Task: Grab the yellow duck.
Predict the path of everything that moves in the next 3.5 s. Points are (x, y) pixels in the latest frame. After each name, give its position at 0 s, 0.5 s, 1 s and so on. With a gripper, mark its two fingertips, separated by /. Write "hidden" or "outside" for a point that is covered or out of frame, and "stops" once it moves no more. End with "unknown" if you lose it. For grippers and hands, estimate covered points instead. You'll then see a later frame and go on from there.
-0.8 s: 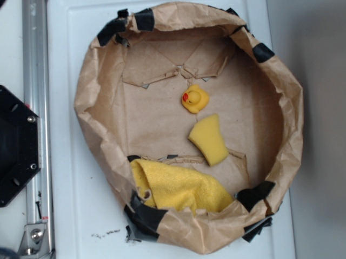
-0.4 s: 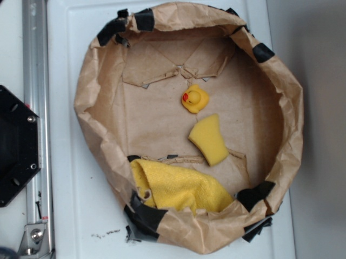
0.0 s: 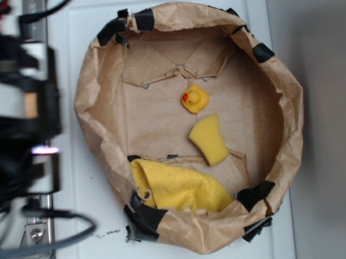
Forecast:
robot's right gripper: (58, 75)/(57, 152) (167, 54)/(160, 111) (190, 96)/(173, 143) (195, 99)/(177, 143) (207, 67)/(185, 106) (203, 65)/(187, 95) (205, 47)/(195, 82) (181, 27)/(173, 73)

